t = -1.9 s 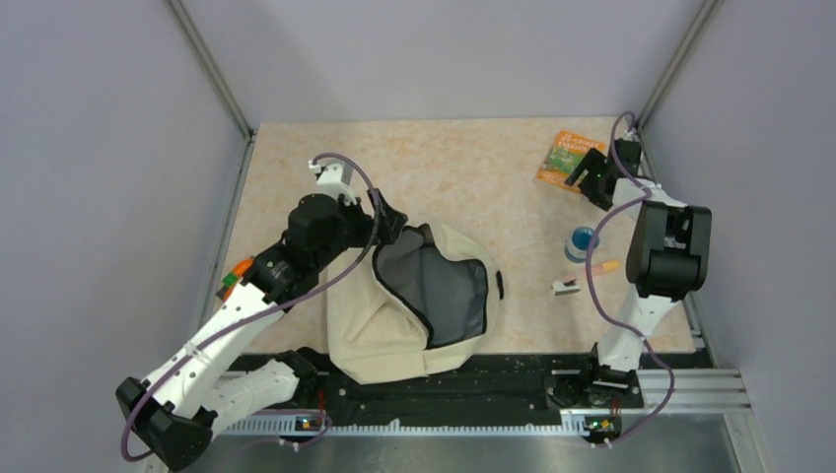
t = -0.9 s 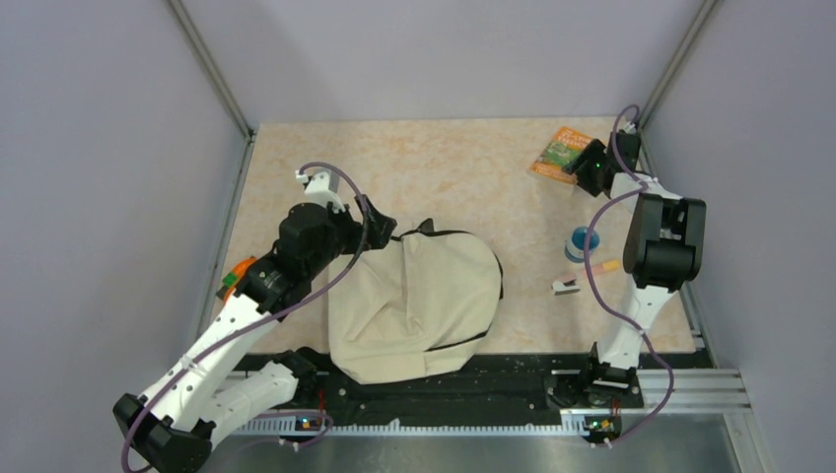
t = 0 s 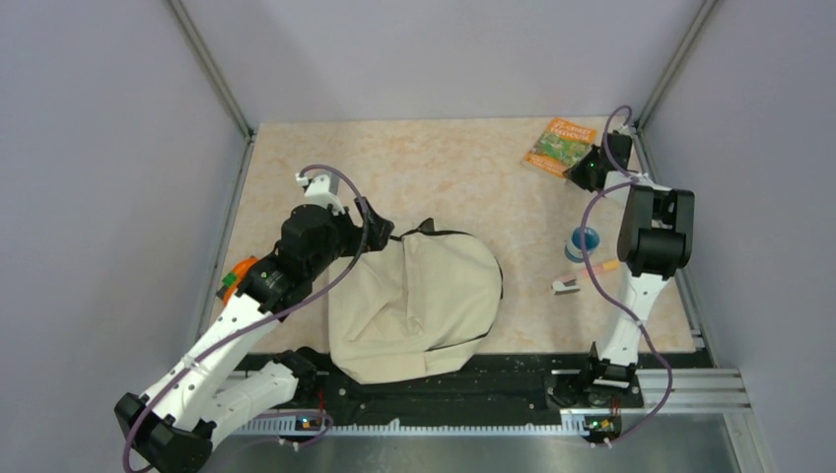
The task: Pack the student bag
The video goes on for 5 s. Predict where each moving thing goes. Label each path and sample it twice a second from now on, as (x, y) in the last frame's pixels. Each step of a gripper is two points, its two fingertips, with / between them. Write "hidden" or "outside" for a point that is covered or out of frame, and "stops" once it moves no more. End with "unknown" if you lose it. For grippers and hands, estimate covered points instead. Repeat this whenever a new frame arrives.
orange paperback book: (560, 148) (555, 155) (507, 184) (490, 201) (489, 203) (490, 203) (478, 204) (475, 204) (472, 205) stops
robot's left gripper: (358, 228)/(391, 223) (356, 228)/(389, 224) (382, 213)/(413, 209) (427, 176)/(455, 170) (451, 193)/(475, 186) (465, 204)/(487, 196) (477, 190)/(493, 182) (456, 191)/(480, 184) (437, 206)/(462, 201) (443, 208)/(453, 206) (446, 208)/(453, 206)
robot's right gripper: (566, 176)/(566, 177) (561, 184)/(562, 184) (524, 215)/(524, 215) (507, 222)/(525, 226) (501, 207)/(523, 213) (496, 203)/(512, 209) (491, 209)/(501, 214) (487, 214)/(495, 218) (483, 208)/(493, 214) (481, 201)/(488, 207) (480, 206)/(481, 207)

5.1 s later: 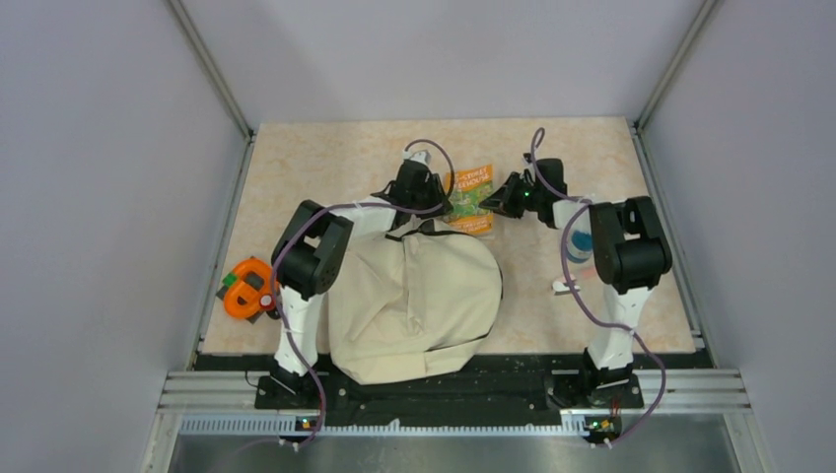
orange paperback book: (469, 201) (479, 160) (467, 166) (454, 173) (448, 187) (445, 190) (468, 187) (530, 184) (557, 184) (552, 186) (517, 210)
robot's left gripper: (444, 209)/(453, 207) (423, 159)/(447, 157) (430, 176)/(449, 179) (440, 182)/(442, 183) (433, 197)/(436, 199) (432, 200)/(434, 203) (422, 203)/(444, 216) (471, 269)/(504, 285) (474, 278)/(504, 296) (464, 274)/(485, 285) (438, 264)/(438, 264)
robot's right gripper: (480, 206)/(481, 207) (489, 166)/(490, 166) (485, 166)/(485, 165) (473, 179)/(474, 178) (466, 189)/(476, 175) (455, 200)/(454, 193) (478, 178)/(480, 177) (549, 192)/(555, 193) (560, 194)/(566, 195) (557, 195)/(563, 197) (533, 205)/(538, 206)

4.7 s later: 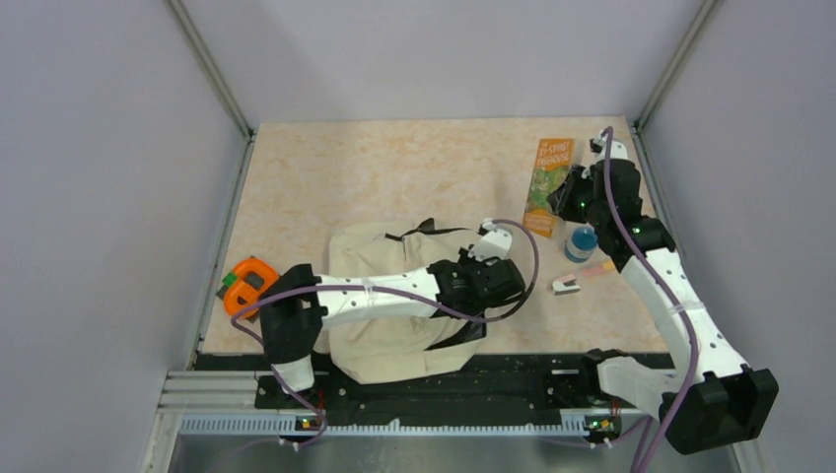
orange paperback book: (549, 187) (489, 231) (465, 251) (441, 271) (411, 280) (392, 280) (391, 280) hidden hidden hidden hidden
robot's left gripper: (466, 272)/(467, 272) (404, 259)/(404, 259) (382, 260)/(382, 260) (381, 260)/(381, 260) (382, 260)/(382, 260) (385, 258)/(385, 258) (382, 259)/(382, 259) (410, 268)/(410, 268) (439, 269)/(466, 294) (384, 235)/(418, 234) (404, 252)/(404, 252)
robot's right gripper: (552, 197)/(558, 198) (495, 239)/(500, 239) (444, 273)/(447, 274) (436, 284)/(440, 285) (414, 289)/(417, 290) (379, 284)/(386, 286) (396, 274)/(422, 272) (452, 229)/(483, 228) (461, 211)/(495, 206) (433, 213)/(459, 204) (418, 216)/(436, 205)

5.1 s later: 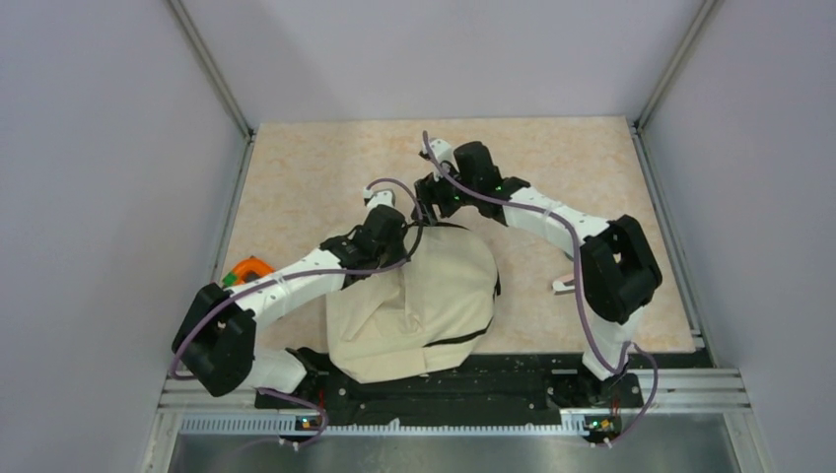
robot's right gripper: (412, 217)/(428, 203) (395, 235)/(401, 224) (401, 234)/(401, 234) (421, 199)/(421, 199) (413, 225)/(420, 219) (416, 238)/(423, 232) (416, 240)/(422, 235) (418, 239)/(419, 239) (425, 231)/(426, 231) (427, 233)/(428, 232) (432, 237)/(432, 237)

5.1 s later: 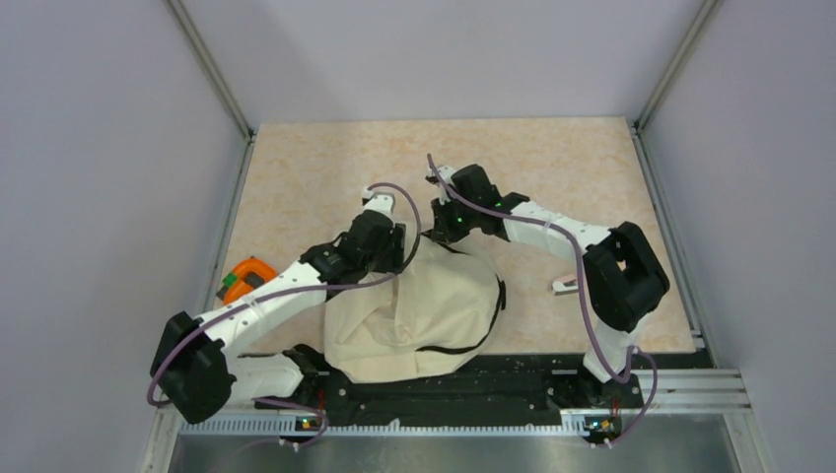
robot's left gripper: (377, 252)/(401, 255) (395, 220)/(419, 234) (414, 225)/(425, 232) (418, 230)/(421, 232) (415, 231)/(418, 233) (412, 232)/(415, 234) (407, 234)/(411, 236) (399, 234)/(402, 235) (387, 231)/(391, 232) (425, 220)/(439, 229) (445, 235)/(447, 237)
robot's right gripper: (434, 237)/(434, 237) (435, 238)/(436, 238) (434, 238)/(437, 236) (440, 243)/(440, 243) (445, 243)/(449, 241) (434, 247)/(442, 242) (433, 247)/(435, 246) (450, 231)/(450, 231) (471, 228)/(472, 228) stops

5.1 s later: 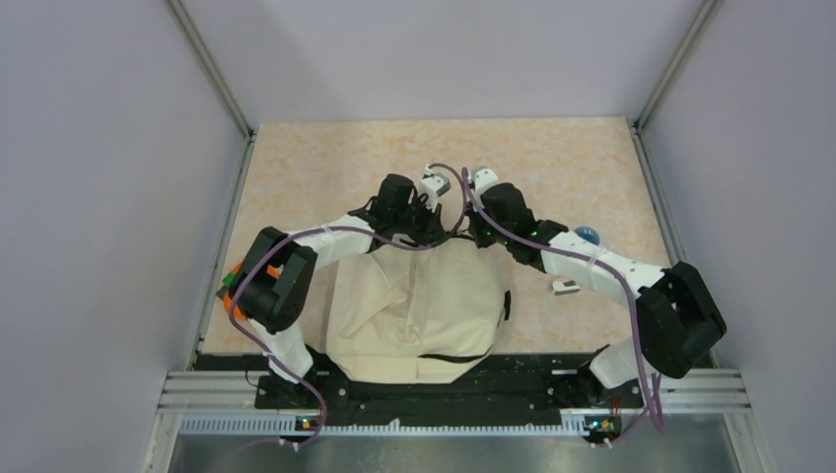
robot's left gripper: (445, 236)/(445, 236) (431, 218)/(431, 218) (412, 207)/(412, 207) (412, 208)/(412, 208) (402, 208)/(409, 211) (408, 227)/(426, 228) (424, 248)/(437, 248) (420, 253)/(420, 253) (416, 253)/(416, 253) (415, 253)/(415, 253) (416, 246)/(433, 247)
robot's right gripper: (471, 228)/(472, 228) (481, 220)/(482, 220) (476, 238)/(488, 235) (467, 257)/(472, 256) (422, 275)/(423, 274) (417, 276)/(421, 273) (422, 276)/(429, 271) (450, 254)/(475, 240) (455, 262)/(476, 243) (476, 220)/(483, 218) (477, 218)/(493, 217)

